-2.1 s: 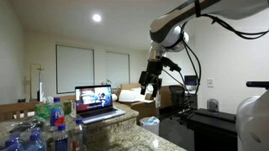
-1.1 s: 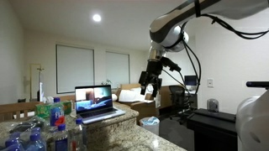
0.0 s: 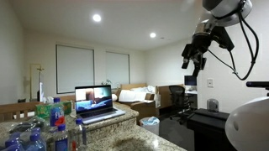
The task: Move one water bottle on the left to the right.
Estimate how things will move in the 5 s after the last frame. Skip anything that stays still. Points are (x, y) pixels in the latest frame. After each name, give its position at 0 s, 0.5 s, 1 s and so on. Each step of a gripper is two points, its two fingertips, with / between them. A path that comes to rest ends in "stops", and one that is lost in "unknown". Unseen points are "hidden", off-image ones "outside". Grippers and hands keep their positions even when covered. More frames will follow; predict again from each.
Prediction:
gripper: (194, 77)/(184, 70) (194, 77)/(184, 70) (194, 76)/(184, 69) (187, 64)/(178, 55) (184, 57)/(175, 48) (184, 57)/(176, 48) (184, 57)/(176, 48) (185, 57)/(178, 48) stops

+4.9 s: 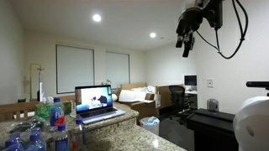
gripper: (185, 57)/(179, 48) (187, 58)/(181, 51) (192, 66)/(187, 60) (198, 73)/(195, 68) (199, 73)/(196, 68) (199, 73)/(196, 68) (199, 73)/(196, 68) (198, 73)/(196, 68) (196, 73)/(198, 71) stops

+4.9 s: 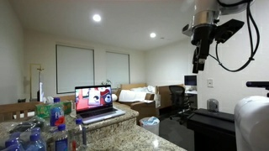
gripper: (196, 73)/(199, 71) (196, 73)/(199, 71) (197, 75)/(202, 72) (200, 75)/(208, 72) (200, 75)/(208, 72) (200, 75)/(208, 72) (200, 75)/(208, 72) (200, 75)/(208, 72) (198, 74)/(205, 71) (181, 58)/(185, 56) (181, 55)/(184, 52)

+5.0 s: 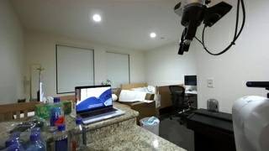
gripper: (181, 55)/(184, 52) (174, 34)/(176, 29) (156, 42)/(156, 35) (151, 43)/(149, 37) (146, 47)/(144, 42) (125, 68)/(125, 63) (101, 77)/(102, 77) (99, 75)/(99, 76) (78, 78)/(78, 83) (59, 89)/(57, 97) (54, 89)/(53, 99)

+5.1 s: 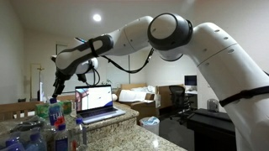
gripper: (55, 86)/(54, 96) (70, 72)/(70, 80) (75, 75)/(77, 80) (75, 75)/(78, 80) (68, 82)/(71, 87) (61, 95)/(63, 101) (54, 105)/(56, 111) (68, 110)/(69, 116) (62, 117)/(63, 123) (61, 123)/(63, 129) (61, 124)/(63, 130)

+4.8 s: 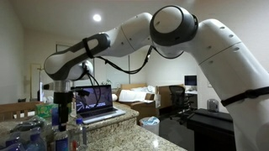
gripper: (61, 124)/(63, 130) (61, 123)/(62, 130) (60, 121)/(61, 128) (59, 121)/(61, 128) (60, 120)/(61, 127) (62, 125)/(63, 132) (58, 132)/(59, 137) (58, 132)/(58, 134) (59, 133)/(59, 135) (60, 129)/(61, 133) (62, 124)/(64, 129)

